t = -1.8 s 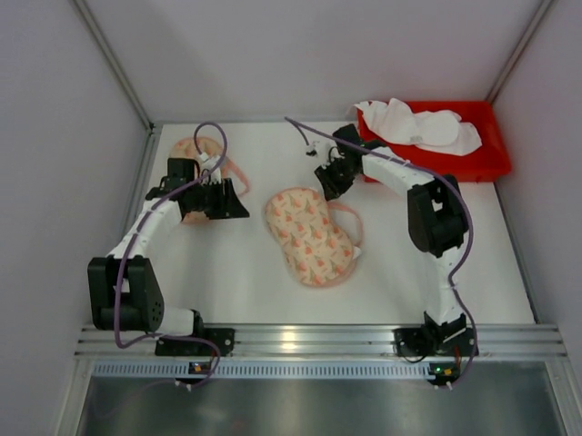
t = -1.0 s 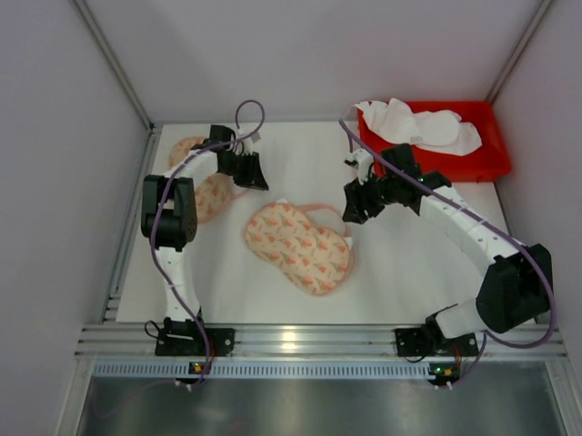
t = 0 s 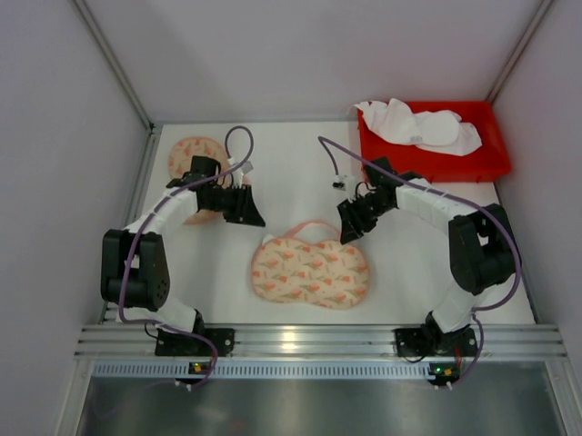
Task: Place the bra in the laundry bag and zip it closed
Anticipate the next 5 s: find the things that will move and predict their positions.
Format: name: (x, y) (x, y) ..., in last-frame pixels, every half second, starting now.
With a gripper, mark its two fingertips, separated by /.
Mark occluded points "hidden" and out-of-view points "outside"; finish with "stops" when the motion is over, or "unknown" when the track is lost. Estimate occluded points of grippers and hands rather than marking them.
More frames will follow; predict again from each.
peach patterned laundry bag: (310, 271) (310, 271) (310, 271) (310, 270) (310, 270) (311, 272) (313, 274) (313, 274) (311, 273) (309, 255) (308, 238)
robot's left gripper: (261, 224)/(265, 224) (269, 221)/(274, 222) (293, 228)/(298, 230) (300, 234)/(302, 237) (299, 236)/(301, 240) (302, 238)/(305, 243) (304, 235)/(307, 242) (311, 237)/(315, 245) (313, 248)/(313, 248) (294, 222)/(294, 222) (295, 221)/(295, 221)
robot's right gripper: (342, 242)/(348, 237) (337, 233)/(337, 233) (338, 220)/(344, 215) (358, 222)/(367, 218) (360, 225)/(369, 222) (360, 227)/(369, 223) (360, 228)/(369, 225) (364, 228)/(376, 224) (368, 226)/(380, 223) (369, 229)/(382, 227) (361, 242)/(374, 246)

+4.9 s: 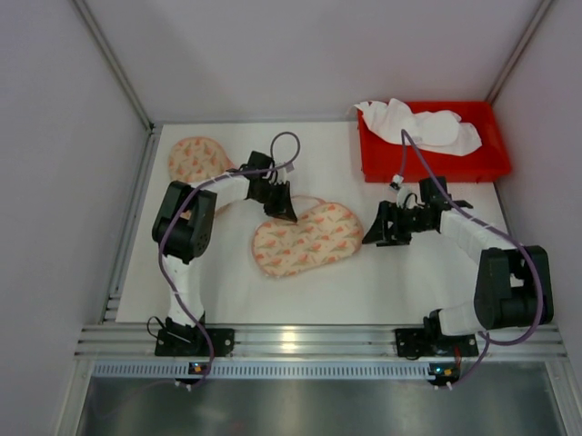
peach patterned laundry bag: (307, 238) (310, 235) (311, 233) (309, 233) (305, 232) (299, 229) stops
robot's left gripper: (295, 221)/(295, 221) (297, 220)/(297, 220) (297, 221)/(297, 221) (290, 226)/(290, 226) (287, 224)/(287, 224) (273, 224)/(282, 219) (258, 200)/(270, 210) (309, 283)/(301, 300) (324, 279)/(314, 292) (318, 273)/(308, 285) (313, 272)/(306, 280)
robot's right gripper: (363, 241)/(376, 244) (334, 258)/(349, 262) (326, 248)/(339, 254) (323, 237)/(340, 242) (317, 254)/(329, 260) (318, 254)/(318, 254) (312, 246)/(312, 246) (313, 252)/(313, 252) stops

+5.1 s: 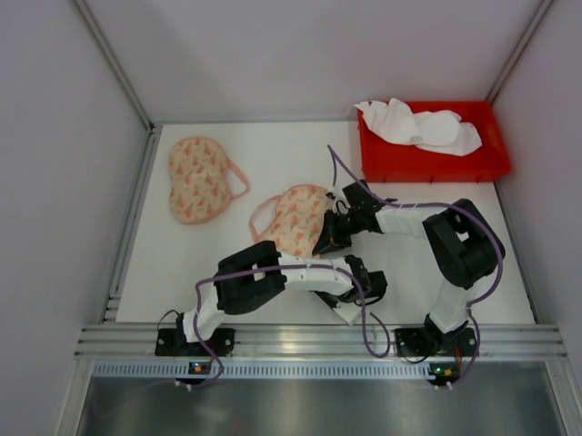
peach patterned laundry bag: (296, 230) (294, 233) (289, 237) (287, 242) (284, 239) (272, 249) (270, 253) (271, 254) (275, 263) (278, 271) (281, 271)
robot's left gripper: (311, 274)/(307, 279) (307, 287)/(307, 287) (295, 301)/(295, 301) (311, 296)/(311, 296) (322, 285)/(322, 285) (305, 301)/(305, 301) (315, 296)/(315, 296) (325, 278)/(325, 278) (310, 295)/(310, 295) (306, 304)/(306, 304) (324, 286)/(324, 286)
robot's right gripper: (314, 253)/(314, 253) (316, 256)/(316, 256) (317, 257)/(317, 257) (309, 240)/(327, 242) (319, 257)/(322, 258) (317, 250)/(317, 250) (317, 241)/(332, 243) (323, 251)/(330, 253) (324, 249)/(324, 249) (323, 249)/(326, 250) (323, 251)/(339, 258)

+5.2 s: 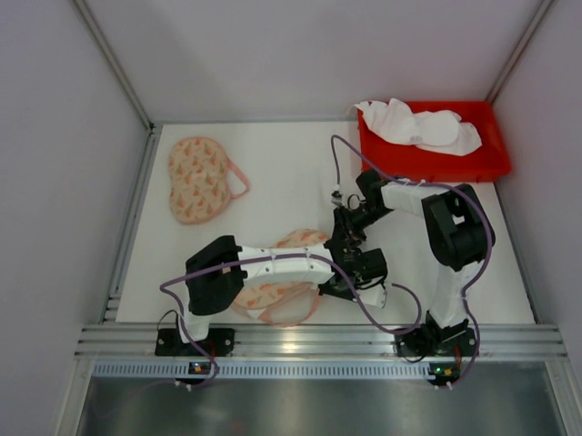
peach patterned laundry bag: (283, 271) (287, 272) (288, 269) (287, 257) (283, 255) (284, 244) stops
robot's left gripper: (325, 285)/(325, 285) (309, 303)/(309, 303) (300, 316)/(300, 316) (309, 284)/(309, 284) (311, 284)/(311, 284) (312, 256)/(308, 288) (265, 245)/(274, 278) (273, 248)/(281, 280) (279, 246)/(286, 277) (274, 233)/(283, 263) (284, 239)/(288, 269)
robot's right gripper: (328, 253)/(331, 255) (329, 246)/(329, 246) (326, 237)/(334, 240) (323, 243)/(337, 251) (306, 254)/(311, 257) (303, 243)/(303, 243) stops

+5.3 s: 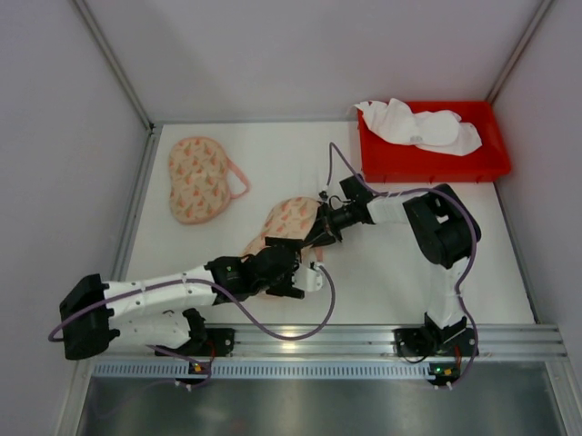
robot's left gripper: (286, 243)/(287, 275) (314, 258)/(310, 275) (322, 263)/(315, 280) (311, 265)/(303, 281) (304, 270)/(300, 277) (300, 286)/(300, 286) (311, 284)/(306, 293) (308, 260)/(301, 274) (309, 262)/(301, 275) (311, 265)/(303, 280) (305, 269)/(303, 273)

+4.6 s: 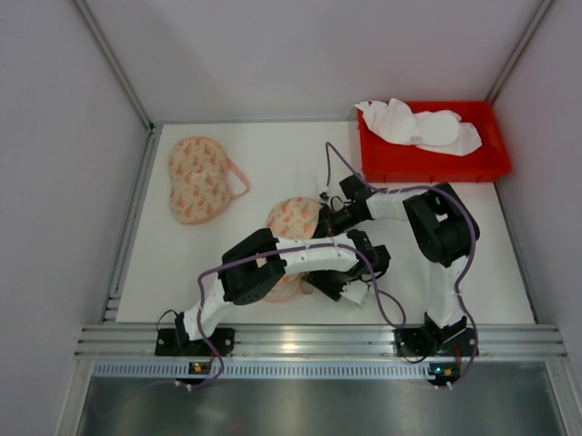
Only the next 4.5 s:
peach patterned laundry bag: (288, 247) (288, 247) (288, 248) (289, 246) (291, 240) (292, 220) (293, 200) (290, 198) (286, 199) (286, 199)
robot's left gripper: (311, 265)/(303, 279) (304, 271)/(304, 271) (317, 274)/(313, 282) (315, 267)/(311, 281) (308, 263)/(302, 277) (287, 234)/(294, 256) (273, 243)/(288, 251) (287, 229)/(299, 229) (286, 231)/(295, 231) (278, 235)/(289, 234)
robot's right gripper: (308, 250)/(308, 250) (308, 250)/(309, 250) (310, 251)/(310, 251) (311, 251)/(311, 252) (312, 246)/(312, 247) (306, 226)/(307, 226) (309, 213)/(309, 214) (306, 214)/(306, 214) (301, 216)/(302, 216) (300, 215)/(300, 215)

